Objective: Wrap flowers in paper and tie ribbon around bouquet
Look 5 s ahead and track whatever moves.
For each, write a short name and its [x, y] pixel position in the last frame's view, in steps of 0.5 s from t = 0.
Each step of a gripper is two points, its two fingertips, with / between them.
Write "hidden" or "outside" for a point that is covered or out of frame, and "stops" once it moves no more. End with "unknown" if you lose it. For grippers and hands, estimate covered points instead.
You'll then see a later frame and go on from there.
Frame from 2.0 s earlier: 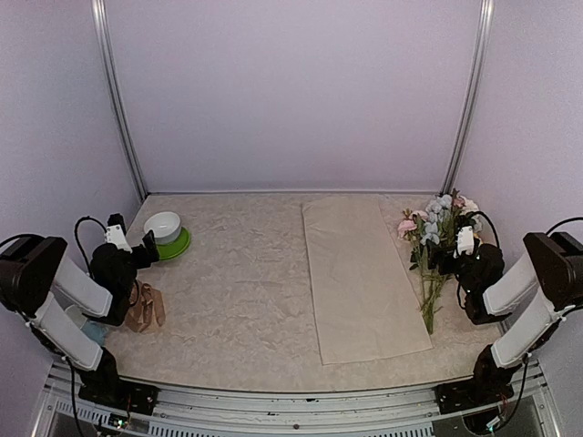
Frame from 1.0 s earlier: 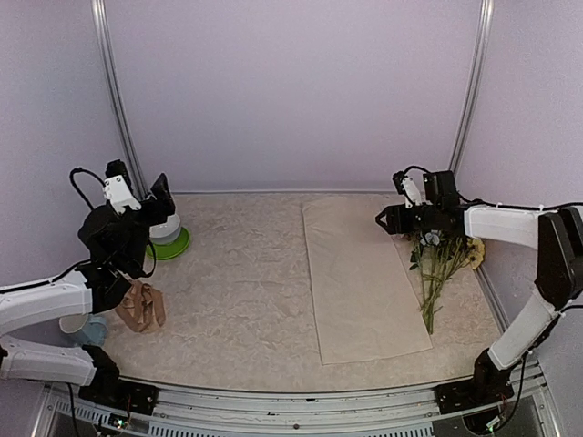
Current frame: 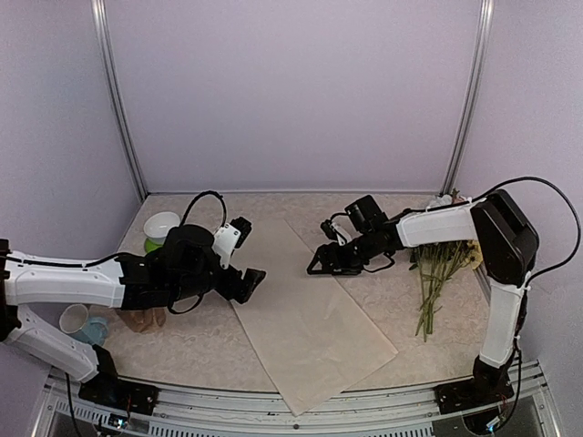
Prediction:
peach wrapping paper: [300, 314] [293, 314] [295, 305] [289, 294] [289, 293] [287, 291] [285, 288] [282, 286] [278, 285] [278, 283] [279, 278]
robot's left gripper: [234, 253]/[264, 274] [211, 278]/[231, 284] [218, 272]/[234, 276] [241, 217]/[264, 227] [273, 305]/[288, 339] [225, 311]/[244, 325] [230, 319]/[247, 332] [231, 319]/[249, 331] [277, 311]/[292, 343] [273, 332]/[280, 353] [272, 328]/[272, 329]
robot's right gripper: [310, 270]/[330, 271] [326, 274]/[346, 272] [338, 291]/[354, 288] [346, 297]/[360, 296] [342, 334]/[358, 332] [337, 341]/[353, 340] [325, 337]/[339, 338] [320, 331]/[322, 331] [313, 321]/[313, 321] [312, 317]/[312, 317] [310, 313]/[320, 314]

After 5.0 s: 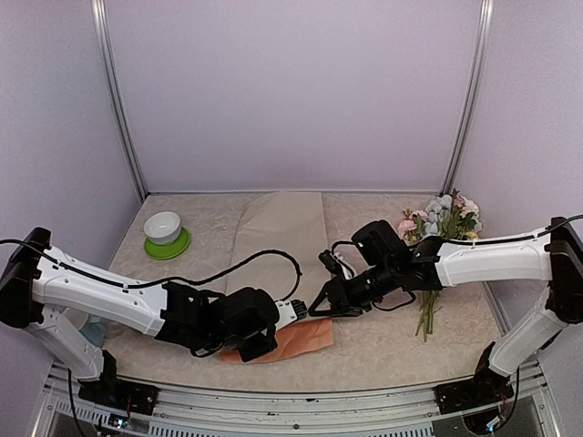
peach wrapping paper: [279, 280] [282, 260] [289, 260] [297, 285] [297, 300] [304, 294] stops
light pink flower stem: [417, 256] [417, 256] [417, 256] [417, 256] [417, 256] [417, 256] [417, 256] [417, 256] [412, 244] [386, 160] [287, 181]
robot's left gripper: [272, 328]/[272, 329] [245, 230]/[245, 230] [202, 193]/[202, 193] [198, 259]/[198, 259] [196, 286]/[200, 281] [168, 266]/[189, 248] [180, 269]/[206, 260] [189, 235]/[223, 230] [190, 239]/[224, 235] [193, 231]/[225, 228] [201, 227]/[233, 225]
robot's right gripper: [310, 313]/[320, 314] [354, 247]/[378, 252] [370, 244]/[399, 243] [369, 280]/[397, 276] [363, 286]/[390, 278] [367, 266]/[394, 256] [375, 239]/[390, 235] [411, 262]/[426, 261] [419, 264]/[420, 264] [390, 181]/[391, 181] [284, 208]/[285, 208]

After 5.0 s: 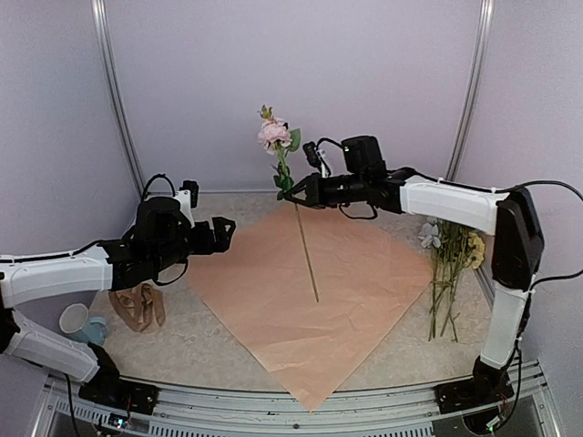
light pink flower stem: [286, 177] [291, 225] [292, 245] stops
blue flower stem: [435, 250] [435, 250] [435, 250] [435, 250] [435, 242] [435, 190] [379, 148] [301, 193] [273, 224] [265, 237] [258, 249]
white flower with straight stem: [450, 248] [450, 248] [450, 248] [450, 248] [450, 246] [450, 237] [410, 238] [395, 239] stops
white flower with bent stem: [455, 249] [455, 249] [455, 249] [455, 249] [454, 251] [450, 258] stops
dusky pink rose stem: [451, 251] [451, 251] [451, 251] [451, 251] [451, 249] [452, 236] [440, 246] [435, 251] stops
robot's left gripper: [201, 226]/[234, 224] [198, 232]/[231, 230] [195, 233]/[228, 231] [194, 233]/[228, 232] [194, 234]/[228, 233] [194, 234]/[228, 233] [194, 233]/[228, 234] [193, 233]/[227, 233] [190, 234]/[224, 234] stops
robot's right gripper: [289, 196]/[290, 196] [295, 246]/[296, 246] [333, 227]/[355, 228] [423, 262]/[436, 263] [432, 270]/[438, 270] [438, 229]/[439, 229] [399, 164]/[400, 164] [287, 216]/[288, 217] [275, 247]/[276, 247] [277, 255]/[289, 256] [367, 217]/[385, 214]

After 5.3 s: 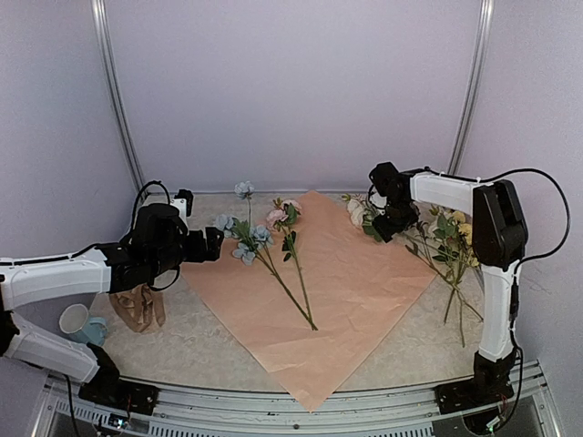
white flower with straight stem: [395, 239] [395, 239] [401, 236] [425, 183] [455, 131] [437, 121] [347, 194] [309, 233] [316, 241] [327, 242] [328, 242]
dusky pink rose stem: [435, 251] [435, 251] [435, 251] [452, 243] [463, 249] [465, 260] [465, 260] hidden hidden [465, 260] [465, 260]
robot's left gripper: [188, 234]/[222, 234] [188, 234]/[222, 236] [187, 230]/[222, 231] [206, 229]/[240, 233] [210, 227]/[244, 234] [211, 228]/[245, 235] stops
robot's right gripper: [386, 237]/[403, 225] [390, 235]/[400, 224] [396, 230]/[397, 229] [424, 162]/[425, 162] [472, 116]/[474, 116] [435, 86]/[436, 85] [308, 209]/[308, 209] [297, 216]/[301, 217] [308, 215]/[323, 217] [419, 211]/[436, 212] [447, 269]/[456, 268]

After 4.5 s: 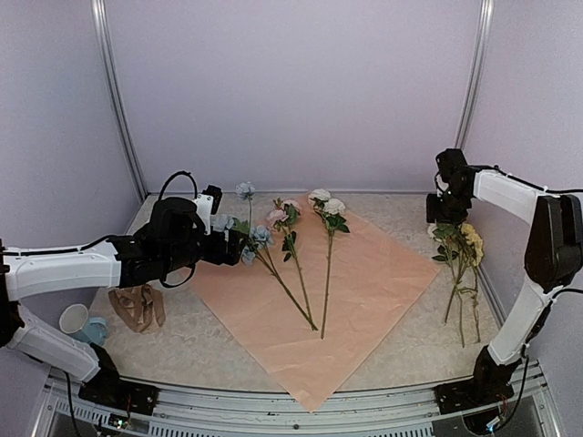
white flower with bent stem: [449, 260] [449, 260] [442, 256] [377, 242] [311, 227] [305, 231] [308, 236] stops
robot's left gripper: [213, 230]/[247, 238] [213, 230]/[247, 239] [213, 231]/[247, 240] [218, 238]/[251, 247] stops
robot's right gripper: [427, 219]/[443, 220] [447, 269]/[456, 268] [454, 257]/[455, 257] [375, 195]/[376, 195] [301, 236]/[302, 237] [316, 225]/[332, 226] [440, 251]/[462, 254] [462, 261]/[472, 263] [470, 262]/[480, 265] [470, 262]/[471, 262] [478, 230]/[488, 233]

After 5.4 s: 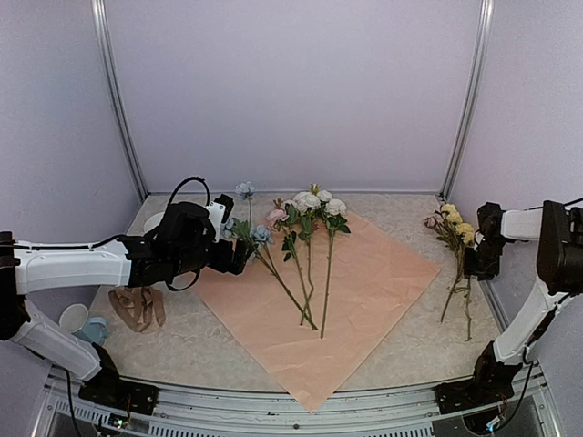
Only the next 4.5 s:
dusky pink rose stem: [456, 261] [457, 255] [431, 161] [386, 192] [341, 226] [305, 252] stops
yellow flower stem: [460, 251] [460, 251] [460, 251] [460, 251] [460, 251] [460, 251] [460, 251] [445, 249] [375, 238] [316, 229]
robot's left gripper: [218, 237]/[252, 249] [219, 237]/[252, 249] [222, 242]/[255, 254] [224, 245]/[257, 256] [223, 246]/[256, 258] [223, 246]/[256, 258] [222, 246]/[255, 258] [222, 245]/[255, 258] [221, 246]/[254, 258] [218, 253]/[251, 265]
robot's right gripper: [466, 275]/[478, 278] [474, 271]/[474, 271] [438, 191]/[439, 191] [321, 254]/[321, 254] [317, 254]/[330, 260] [434, 247]/[465, 257] [450, 276]/[465, 281] [459, 277]/[459, 277] [421, 207]/[422, 208] [324, 263]/[324, 263]

